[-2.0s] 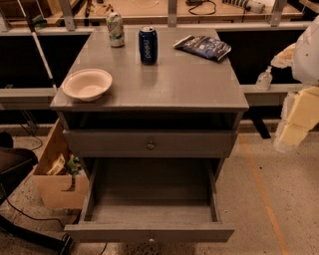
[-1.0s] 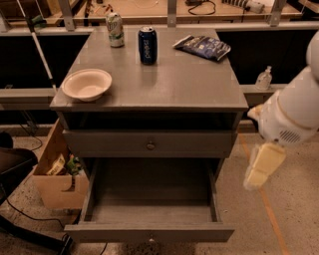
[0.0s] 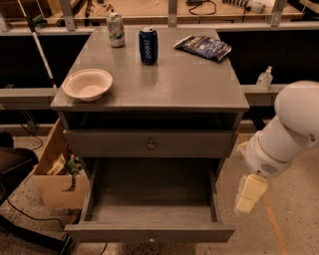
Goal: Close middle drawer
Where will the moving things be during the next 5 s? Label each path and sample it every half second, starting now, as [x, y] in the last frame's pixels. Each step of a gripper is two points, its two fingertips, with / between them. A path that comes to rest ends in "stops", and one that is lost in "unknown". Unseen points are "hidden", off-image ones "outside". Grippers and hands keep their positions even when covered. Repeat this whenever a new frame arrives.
robot gripper: [240, 212]/[239, 147] [242, 235]/[239, 173] [239, 238]/[235, 176] [242, 251]/[237, 188] [241, 253]/[236, 198] [235, 251]/[232, 211] [224, 240]/[225, 230] [223, 243]/[223, 237] [215, 253]/[215, 252] [211, 253]/[211, 253] [203, 253]/[203, 253]

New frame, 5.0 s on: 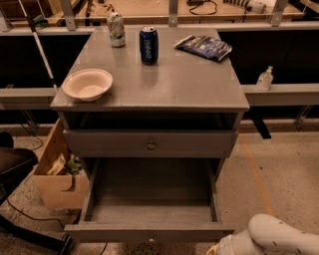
grey wooden drawer with knob: [151, 203] [151, 203] [151, 203] [151, 202] [151, 200] [151, 198] [151, 196] [151, 192] [151, 189] [151, 186] [152, 185]
robot gripper: [203, 253]/[203, 253] [190, 253]/[190, 253] [181, 253]/[180, 253] [174, 253]/[174, 252] [174, 253]/[173, 249] [173, 251]/[173, 247] [172, 248]/[172, 244] [170, 237]/[170, 233] [171, 227]/[171, 223] [172, 217]/[172, 213] [172, 213]/[173, 209]

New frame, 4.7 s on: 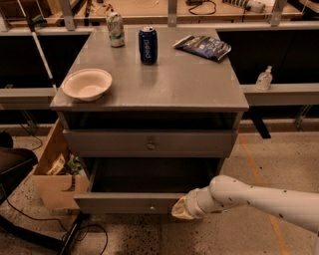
grey wooden drawer with knob: [152, 185] [152, 184] [152, 183] [152, 182] [152, 178] [152, 177] [152, 175] [152, 172] stops
robot gripper: [172, 214]/[172, 210] [173, 212]/[173, 208] [173, 210]/[174, 206] [174, 209]/[174, 205] [172, 205]/[173, 201] [172, 199]/[172, 195] [171, 194]/[171, 190] [170, 189]/[171, 186] [170, 186]/[170, 183] stops

